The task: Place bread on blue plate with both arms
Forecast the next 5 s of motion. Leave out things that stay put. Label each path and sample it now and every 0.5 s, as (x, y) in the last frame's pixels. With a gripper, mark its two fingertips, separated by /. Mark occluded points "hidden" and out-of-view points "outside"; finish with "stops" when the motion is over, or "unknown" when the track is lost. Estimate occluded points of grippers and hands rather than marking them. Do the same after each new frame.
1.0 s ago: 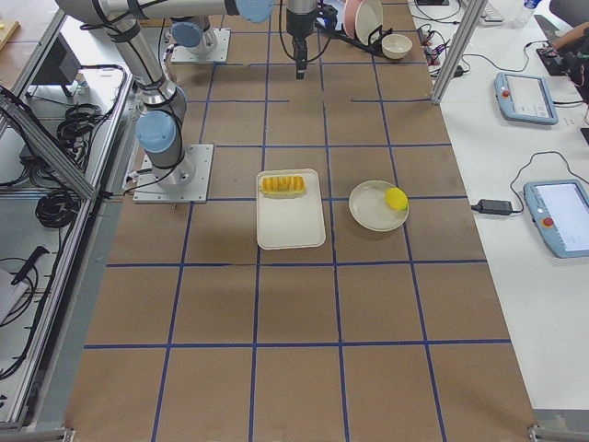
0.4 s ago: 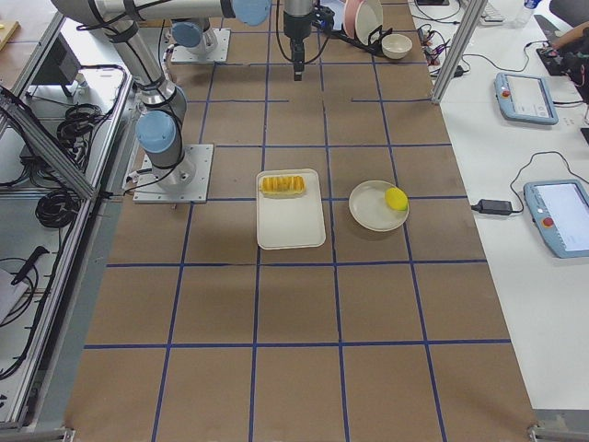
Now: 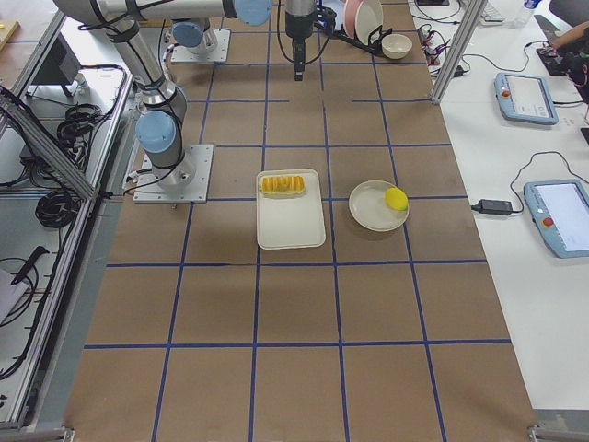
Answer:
yellow ridged bread loaf: (283, 185) (283, 185) (283, 185) (283, 185) (283, 185) (283, 185) (286, 179) (296, 148) (305, 109) (302, 94) (300, 87)
robot's left gripper: outside outside outside outside outside (332, 5)/(333, 9) (335, 3)/(335, 4) outside outside outside (318, 1)/(318, 1)
robot's right gripper: (298, 64)/(299, 81) (304, 95)/(307, 112) (299, 156)/(302, 175) (293, 169)/(295, 188) (287, 175)/(289, 193) (284, 181)/(285, 193) (288, 180)/(289, 183) (302, 149)/(302, 152) (308, 104)/(308, 106) (305, 91)/(305, 93) (302, 85)/(302, 87)

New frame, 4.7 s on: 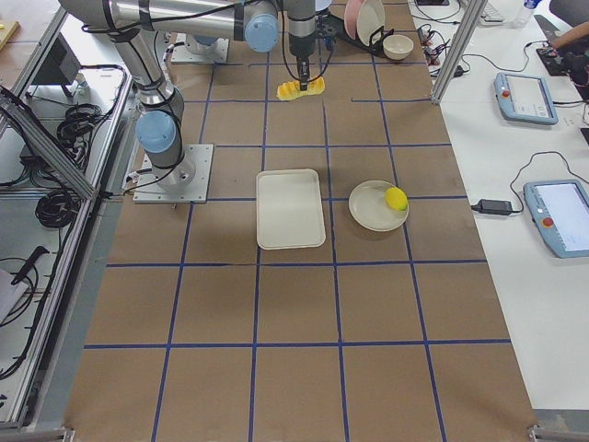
yellow ridged bread loaf: (301, 88) (299, 86) (298, 85) (305, 85) (314, 87) (321, 86) (328, 84) (328, 89) stops
blue plate: hidden hidden (330, 74) (329, 87) (326, 96) stops
robot's left gripper: outside (323, 20)/(323, 20) (332, 60)/(332, 61) (331, 75)/(331, 77) (332, 42)/(332, 51) outside/(323, 6) outside outside stops
robot's right gripper: (304, 89)/(304, 90) (302, 85)/(302, 87) (301, 84)/(301, 86) (308, 81)/(308, 83) (317, 88)/(317, 90) (326, 85)/(327, 86) (329, 83)/(330, 84) (327, 88)/(328, 90) (325, 85)/(331, 93) (324, 75)/(336, 88) (347, 65)/(358, 79)

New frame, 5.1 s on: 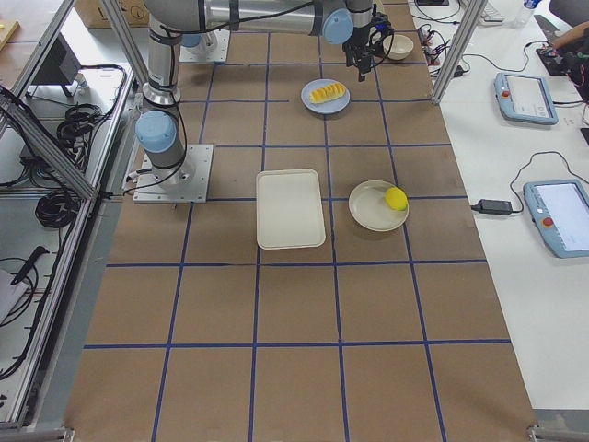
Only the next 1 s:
robot's right gripper: (350, 67)/(361, 81) (339, 64)/(347, 80) (321, 54)/(328, 73)

